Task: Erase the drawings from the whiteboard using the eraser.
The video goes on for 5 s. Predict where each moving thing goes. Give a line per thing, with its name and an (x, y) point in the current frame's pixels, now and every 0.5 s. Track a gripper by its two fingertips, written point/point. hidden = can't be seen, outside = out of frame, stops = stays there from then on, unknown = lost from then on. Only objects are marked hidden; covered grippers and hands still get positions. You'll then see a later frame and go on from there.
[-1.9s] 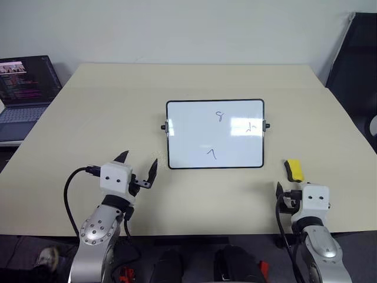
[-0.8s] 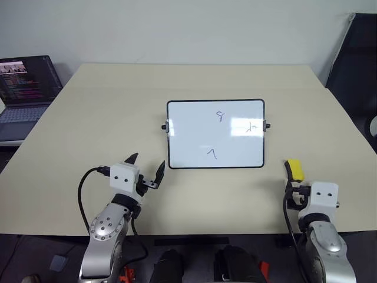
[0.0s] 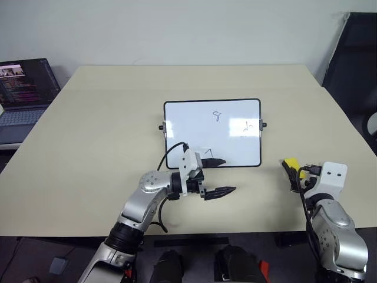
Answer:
yellow and black eraser: (293, 169) (293, 169) (295, 168) (300, 167) (296, 156) (273, 133) (256, 122) (253, 141) (254, 123) (252, 133) (251, 147)
left gripper: (226, 162)/(237, 187) (227, 163)/(236, 189) (226, 162)/(235, 188) (226, 161)/(236, 187) (219, 150)/(230, 174) (213, 137)/(225, 159) (211, 133)/(224, 155) (208, 132)/(221, 154) stops
right gripper: (282, 162)/(309, 165) (282, 161)/(305, 162) (286, 160)/(303, 159) (292, 160)/(307, 160) (286, 149)/(302, 149) (263, 127)/(280, 127) (247, 117)/(263, 116) (243, 136)/(260, 135) (245, 119)/(262, 118) (243, 128)/(259, 127) (241, 143)/(258, 140)

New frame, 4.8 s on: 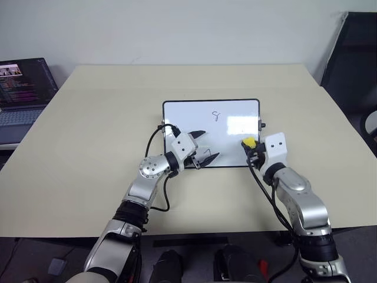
yellow and black eraser: (252, 147) (251, 147) (250, 147) (252, 149) (239, 129) (226, 109) (221, 105) (223, 116) (226, 127) stops
left gripper: (206, 131)/(220, 153) (205, 132)/(219, 153) (204, 133)/(218, 154) (204, 133)/(219, 154) (198, 126)/(213, 146) (192, 119)/(208, 139) stops
right gripper: (242, 143)/(258, 140) (241, 143)/(257, 141) (240, 144)/(256, 141) (242, 146)/(257, 142) (228, 126)/(244, 122) (215, 107)/(230, 103) (211, 104)/(226, 99) (213, 115)/(228, 110) (216, 126)/(230, 121) stops

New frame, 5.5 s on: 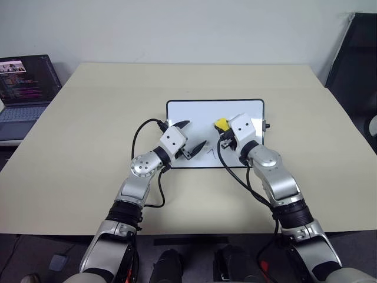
yellow and black eraser: (224, 127) (232, 135) (223, 143) (212, 150) (211, 152) (214, 153) (227, 159) (221, 158) (212, 154) (217, 157) (231, 160)
left gripper: (190, 121)/(207, 140) (192, 124)/(209, 144) (193, 137)/(210, 157) (192, 150)/(208, 170) (184, 151)/(200, 171) (186, 145)/(203, 165) stops
right gripper: (214, 126)/(229, 120) (221, 134)/(236, 128) (211, 141)/(224, 134) (199, 148)/(210, 140) (199, 152)/(209, 143) (202, 154)/(211, 144) (215, 161)/(224, 152) (211, 160)/(219, 150) (202, 156)/(209, 146) (208, 159)/(214, 149) (222, 162)/(229, 152)

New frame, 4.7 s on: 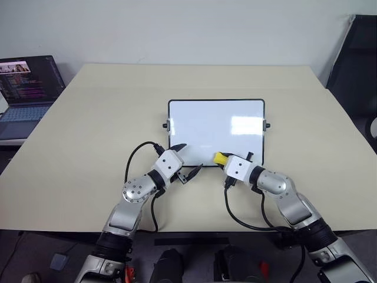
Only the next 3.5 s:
yellow and black eraser: (225, 161) (236, 160) (272, 153) (282, 158) (293, 164) (296, 166) (294, 166) (292, 165)
left gripper: (187, 144)/(203, 164) (188, 145)/(205, 165) (210, 148)/(225, 171) (216, 156)/(226, 180) (222, 164)/(228, 190) (223, 166)/(229, 193) (194, 153)/(209, 173) (159, 166)/(182, 175)
right gripper: (216, 163)/(222, 153) (226, 162)/(233, 152) (260, 148)/(275, 144) (271, 152)/(287, 150) (282, 157)/(299, 155) (284, 156)/(310, 156) (294, 154)/(320, 159) (274, 179)/(301, 182)

